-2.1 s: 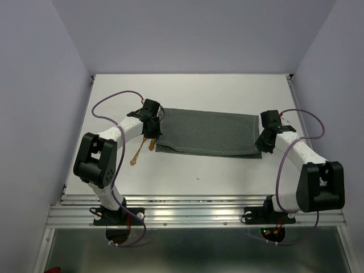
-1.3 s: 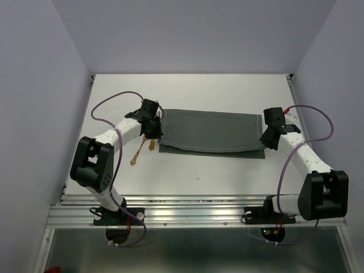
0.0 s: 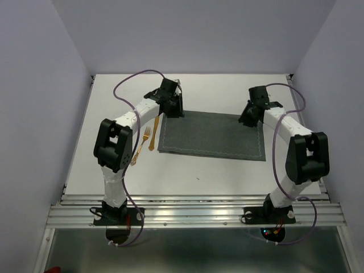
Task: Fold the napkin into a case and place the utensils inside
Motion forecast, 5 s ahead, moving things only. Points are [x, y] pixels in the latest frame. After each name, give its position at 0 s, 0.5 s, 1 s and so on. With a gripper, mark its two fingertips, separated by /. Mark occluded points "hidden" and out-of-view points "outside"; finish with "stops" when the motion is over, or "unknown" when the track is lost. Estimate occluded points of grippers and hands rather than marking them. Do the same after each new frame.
dark grey cloth napkin: [213, 135] [213, 135] [212, 136] [210, 136] [208, 136] [207, 137] [207, 138] stops
robot's left gripper: [180, 116]/[185, 116] [197, 113]/[201, 113] [191, 117]/[195, 117] [186, 120]/[190, 119] [171, 120]/[175, 119] [162, 117]/[166, 117] [162, 117]/[166, 116] [160, 116]/[167, 115] [161, 121]/[168, 120] [202, 115]/[206, 115] [204, 119]/[208, 119]
robot's right gripper: [240, 122]/[244, 123] [216, 115]/[219, 117] [221, 118]/[224, 119] [245, 122]/[248, 124] [246, 122]/[248, 124] [246, 125]/[249, 127] [247, 127]/[249, 129] [251, 136]/[259, 142] [252, 140]/[260, 144] [256, 139]/[264, 143] [255, 140]/[263, 145]

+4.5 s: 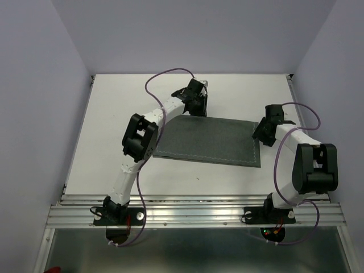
dark grey cloth napkin: [206, 140] [207, 140] [208, 140] [213, 140] [218, 140] [219, 140] [213, 140] [207, 139] [204, 139] stops
robot's left gripper: [202, 115]/[206, 116] [204, 119]/[208, 119] [201, 118]/[205, 118] [174, 128]/[178, 128] [190, 137]/[194, 137] [195, 138]/[200, 138] [176, 136]/[180, 136] [180, 137]/[184, 137] stops
robot's right gripper: [256, 138]/[264, 143] [255, 141]/[263, 145] [258, 140]/[258, 140] [261, 136]/[261, 136] [261, 128]/[261, 128] [245, 127]/[245, 127] [226, 126]/[226, 126] [204, 124]/[204, 124] [191, 128]/[191, 128] [189, 123]/[189, 123] [186, 123]/[189, 124]

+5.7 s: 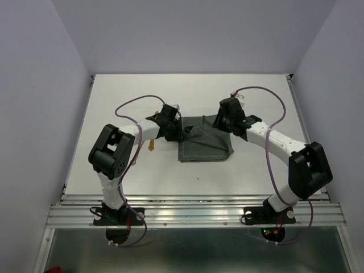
robot's left gripper: [179, 140]/[183, 139] [179, 140]/[183, 140] [179, 140]/[183, 140] [179, 140]/[183, 140] [176, 140]/[181, 139] [178, 133]/[186, 133] [192, 139]/[205, 141] [197, 138]/[203, 139] [199, 129]/[199, 129] [176, 117]/[183, 115] [172, 131]/[172, 131]
robot's right gripper: [214, 123]/[220, 126] [216, 137]/[225, 139] [219, 141]/[219, 141] [219, 157]/[219, 157] [219, 152]/[223, 152] [213, 143]/[218, 144] [225, 142]/[231, 144] [227, 144]/[233, 146] [227, 147]/[233, 149] [225, 148]/[231, 150] [226, 151]/[227, 152]

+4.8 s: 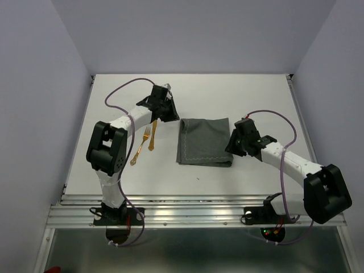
robot's left gripper: [177, 119]/[178, 118] [173, 145]/[173, 145] [186, 157]/[186, 157] [179, 150]/[179, 150] [174, 142]/[174, 142] [164, 136]/[164, 136] [164, 139]/[164, 139] [164, 140]/[164, 140] [164, 140]/[164, 140] stops
robot's right gripper: [226, 149]/[230, 151] [228, 156]/[229, 156] [233, 146]/[234, 146] [234, 156]/[235, 156] [217, 137]/[219, 138] [186, 143]/[191, 142] [187, 146]/[190, 145] [187, 146]/[191, 145] [188, 146]/[189, 146] [188, 144]/[188, 144] [186, 143]/[186, 143]

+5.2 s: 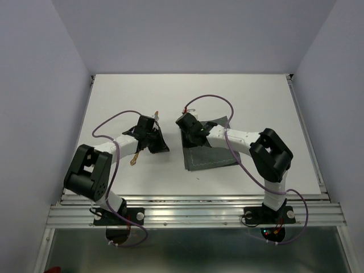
robot's left gripper: [169, 149]/[169, 149] [181, 154]/[181, 154] [183, 153]/[183, 153] [183, 153]/[183, 153] [179, 152]/[179, 152] [177, 132]/[181, 130] [179, 129]/[190, 123] [182, 131]/[192, 125] [181, 120]/[187, 116] [184, 118]/[184, 118] [182, 117]/[182, 117]
robot's right gripper: [186, 143]/[186, 143] [186, 143]/[186, 143] [184, 141]/[184, 141] [182, 140]/[182, 140] [178, 139]/[190, 137] [213, 135]/[221, 136] [219, 140]/[227, 142] [219, 141]/[228, 143] [225, 145]/[233, 147] [228, 131]/[231, 132] [222, 118]/[224, 119]

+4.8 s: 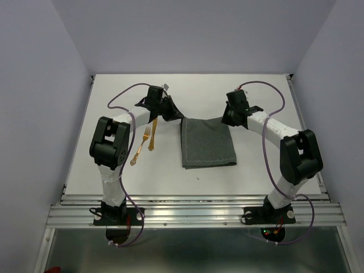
robot's left gripper: [183, 116]/[183, 116] [179, 121]/[179, 121] [177, 124]/[177, 124] [172, 118]/[174, 118] [183, 127]/[183, 127] [182, 125]/[182, 125] [181, 124]/[181, 124] [161, 109]/[164, 108] [150, 127]/[152, 126] [150, 131]/[152, 130] [151, 131]/[153, 130]
robot's right gripper: [223, 121]/[225, 121] [222, 119]/[224, 119] [219, 120]/[221, 121] [220, 112]/[222, 113] [221, 123]/[223, 124] [228, 145]/[230, 146] [225, 150]/[227, 151] [183, 157]/[190, 155] [179, 162]/[186, 159] stops

